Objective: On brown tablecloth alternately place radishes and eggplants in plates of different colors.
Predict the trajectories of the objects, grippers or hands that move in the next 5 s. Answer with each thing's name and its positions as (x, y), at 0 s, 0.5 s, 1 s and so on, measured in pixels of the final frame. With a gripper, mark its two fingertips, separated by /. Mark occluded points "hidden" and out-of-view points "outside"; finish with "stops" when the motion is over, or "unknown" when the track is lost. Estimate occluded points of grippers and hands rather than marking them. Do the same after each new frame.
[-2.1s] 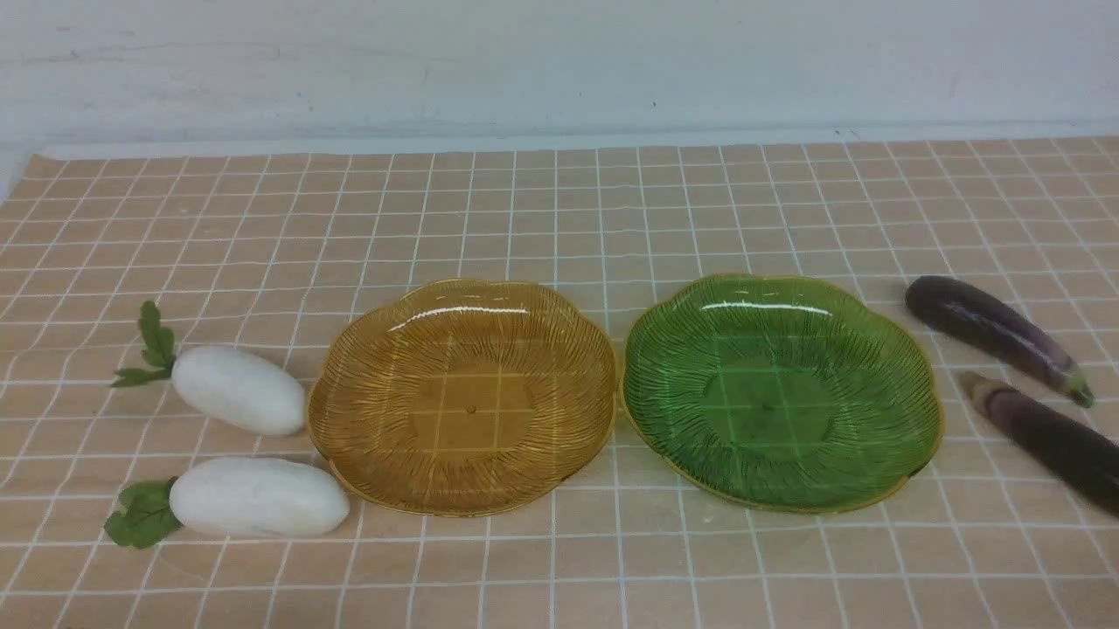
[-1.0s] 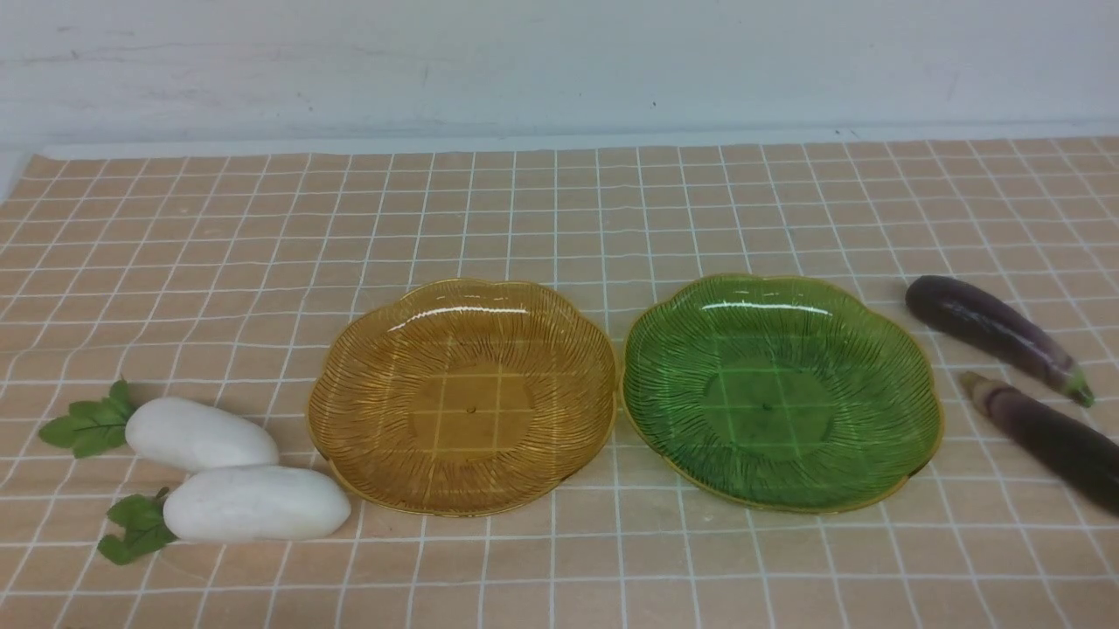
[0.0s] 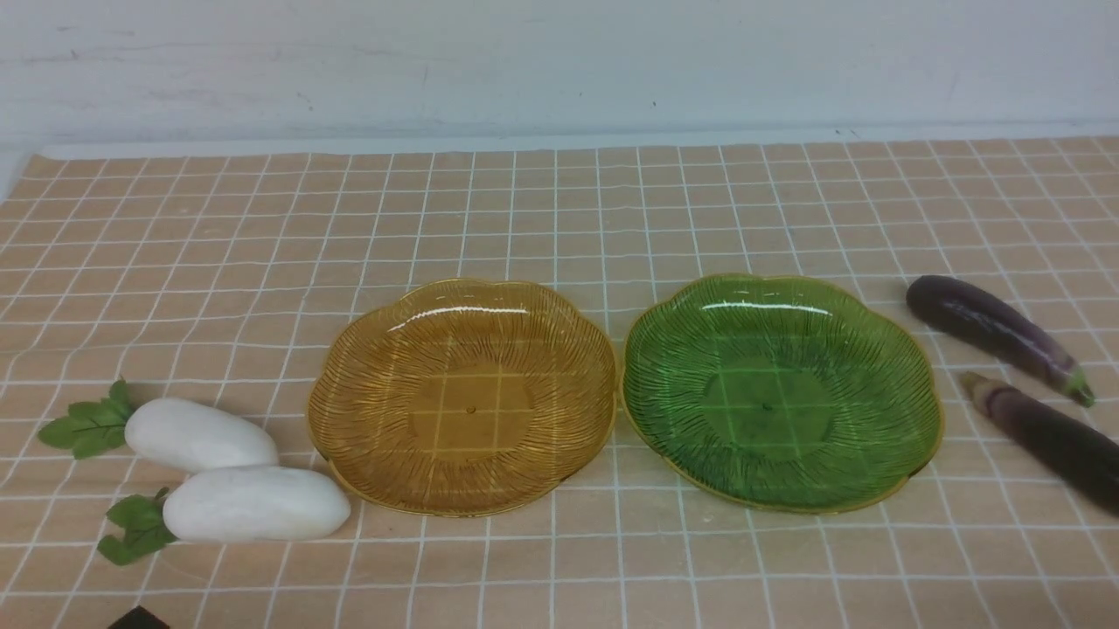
dark purple eggplant: (1061, 446) (1061, 446) (1061, 446) (1063, 446) (1030, 388) (902, 336) (792, 387) (795, 388) (818, 374) stops
purple eggplant with green stem: (995, 330) (995, 330) (995, 330) (995, 330) (995, 330) (995, 330) (995, 330) (995, 330) (991, 319) (947, 329) (789, 388)
robot's left gripper: (127, 608)/(127, 608) (202, 594)/(202, 594) (248, 616)/(262, 614) (236, 617)/(274, 613) stops
robot's right gripper: outside outside outside (1056, 461)/outside (1080, 454)/outside (821, 340)/(865, 335) (824, 315)/(890, 301) (1001, 298)/(1016, 295) (966, 348)/(1028, 326) (948, 256)/(992, 256) (746, 388)/(790, 374)

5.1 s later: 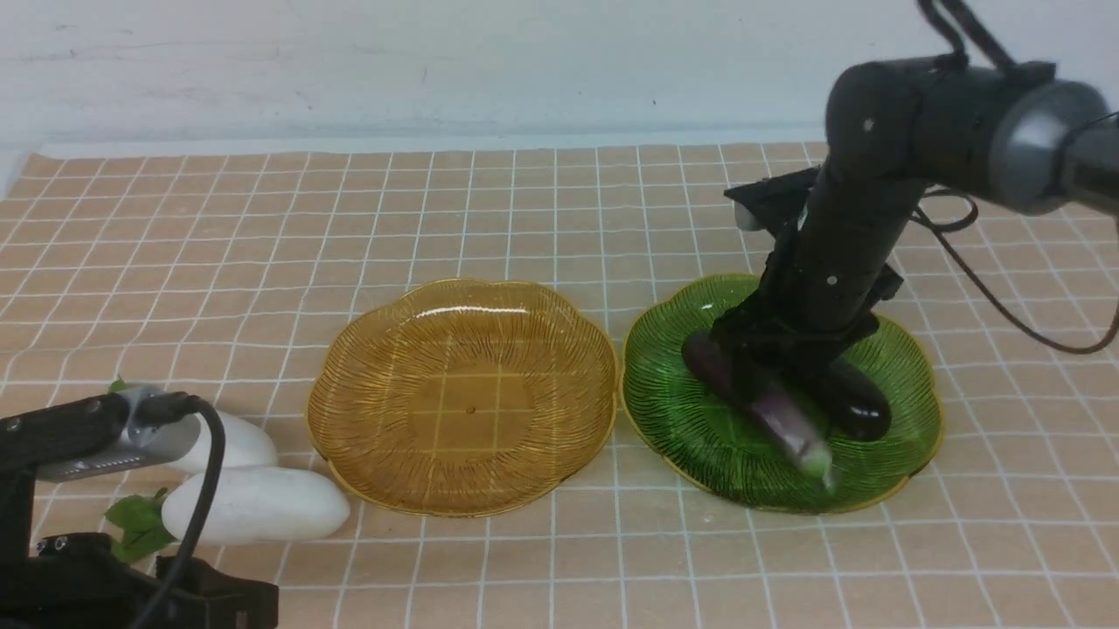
white radish with green leaves: (243, 507) (243, 507) (243, 507) (257, 448) (270, 389) (345, 388) (435, 402) (494, 425) (494, 439) (482, 434) (480, 445)
amber scalloped plate: (463, 397) (463, 397) (463, 397) (477, 360) (490, 324) (481, 332) (466, 352) (461, 380) (469, 403) stops
robot's left gripper: (228, 607)/(272, 603) (186, 475)/(264, 498) (256, 470)/(288, 527) (257, 482)/(280, 511) (286, 336)/(313, 355) (239, 358)/(267, 379) (390, 329)/(417, 343) (527, 420)/(559, 442) (495, 334)/(544, 359) (222, 295)/(223, 295) (114, 405)/(207, 374)
robot's right gripper: (745, 397)/(802, 373) (895, 346)/(901, 343) (921, 394)/(921, 394) (901, 400)/(901, 400) (900, 400)/(900, 400) (900, 400)/(900, 400) (899, 401)/(899, 401) stops

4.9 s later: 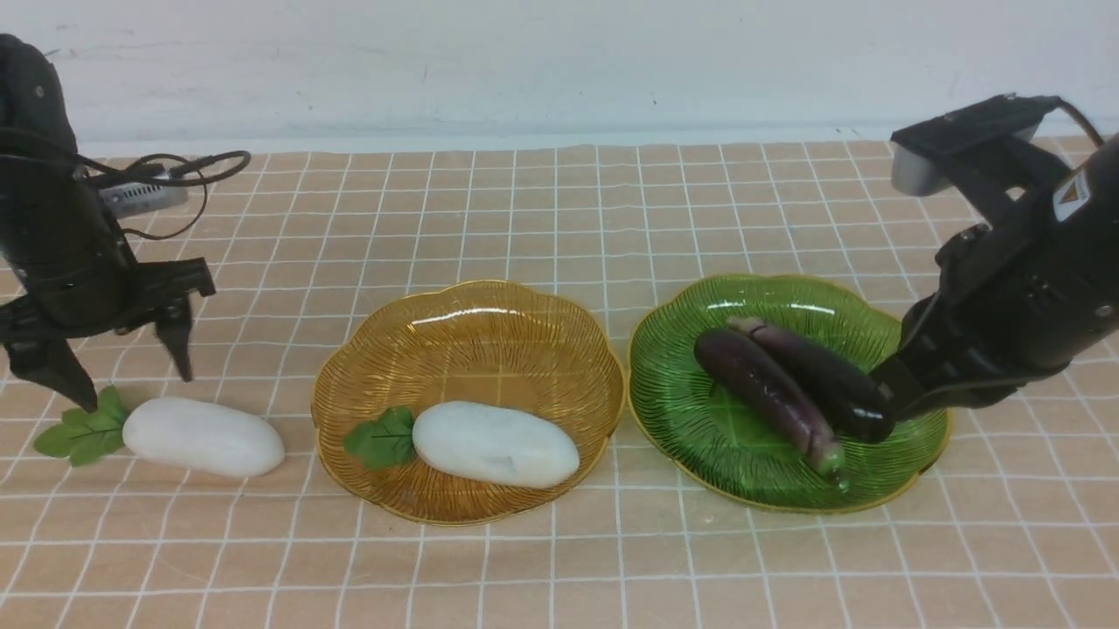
white radish with green leaves: (178, 435) (189, 421) (177, 374) (411, 302) (440, 339) stops
robot's left gripper: (109, 394)/(190, 370) (146, 438)/(239, 402) (171, 433)/(222, 418) (387, 313)/(434, 314) (430, 284)/(496, 300) (468, 238)/(469, 238) (476, 218)/(476, 218) (373, 55)/(373, 55) (213, 235)/(213, 235) (84, 520)/(84, 520) (151, 559)/(151, 559)
robot's right gripper: (892, 403)/(892, 403) (880, 406)/(881, 406) (876, 407)/(876, 407) (910, 387)/(910, 387) outside outside outside outside outside stops

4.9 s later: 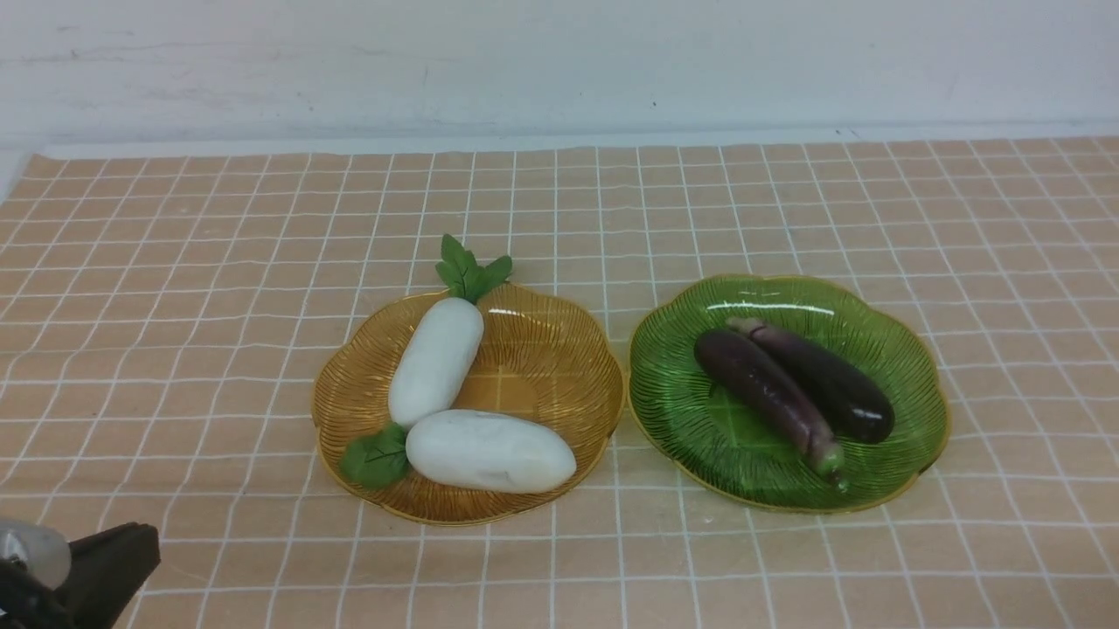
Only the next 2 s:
robot's left gripper: (150, 550)/(150, 550) (102, 578)/(102, 578) outside outside outside

